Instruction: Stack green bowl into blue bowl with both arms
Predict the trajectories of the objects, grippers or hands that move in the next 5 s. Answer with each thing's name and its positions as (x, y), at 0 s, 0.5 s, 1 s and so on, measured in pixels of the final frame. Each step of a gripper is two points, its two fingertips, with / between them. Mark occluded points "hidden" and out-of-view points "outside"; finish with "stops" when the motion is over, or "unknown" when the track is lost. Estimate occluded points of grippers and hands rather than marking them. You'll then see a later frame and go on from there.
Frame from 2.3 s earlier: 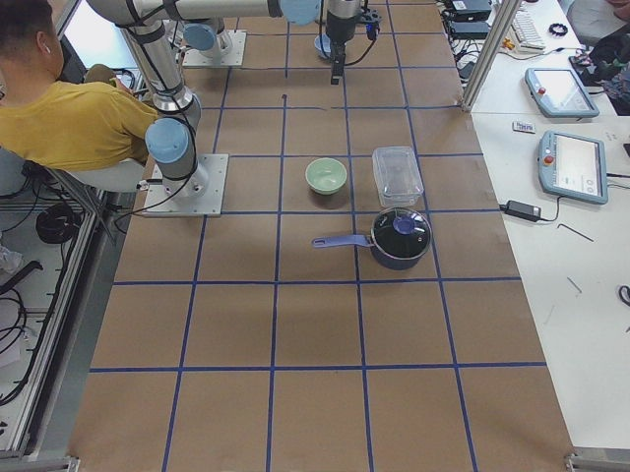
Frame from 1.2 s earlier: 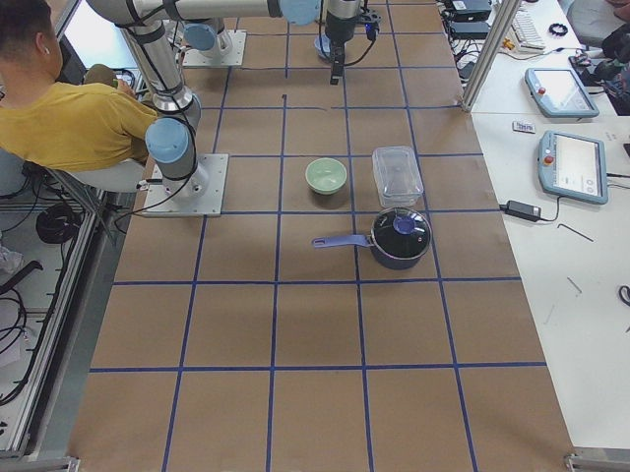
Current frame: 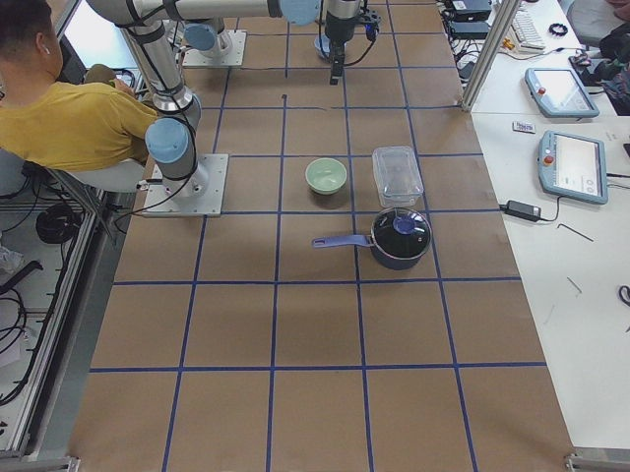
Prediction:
green bowl: (326, 176) (326, 176) (326, 176) (326, 176) (326, 176) (326, 176) (326, 176) (330, 177) (336, 178) (342, 156) (348, 131)
blue bowl: (330, 46) (330, 46) hidden hidden hidden (332, 50) (330, 72) hidden hidden hidden (321, 98)
right gripper: (335, 85)/(337, 79) (335, 86)/(338, 80) (342, 99)/(344, 93) (343, 117)/(346, 111) (337, 140)/(341, 135) (332, 163)/(336, 158) (334, 170)/(336, 165) (337, 170)/(339, 165) (341, 166)/(343, 162) (346, 143)/(348, 140) (352, 119)/(354, 116)
left gripper: outside outside outside outside outside (333, 43)/(333, 39) (330, 65)/(330, 62) (326, 76)/(326, 72) (321, 79)/(321, 75) outside outside

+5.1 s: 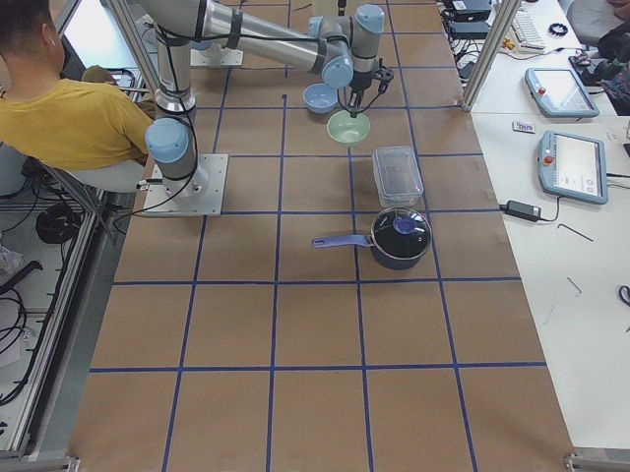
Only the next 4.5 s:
green bowl: (348, 128) (331, 105) (321, 93) stops
right gripper: (352, 116)/(354, 113) (336, 94)/(338, 90) (327, 82)/(329, 79) (324, 80)/(325, 77) (326, 80)/(328, 76) (331, 81)/(333, 76) (333, 85)/(335, 79) (335, 88)/(337, 82) (336, 92)/(338, 86) (329, 92)/(330, 87)

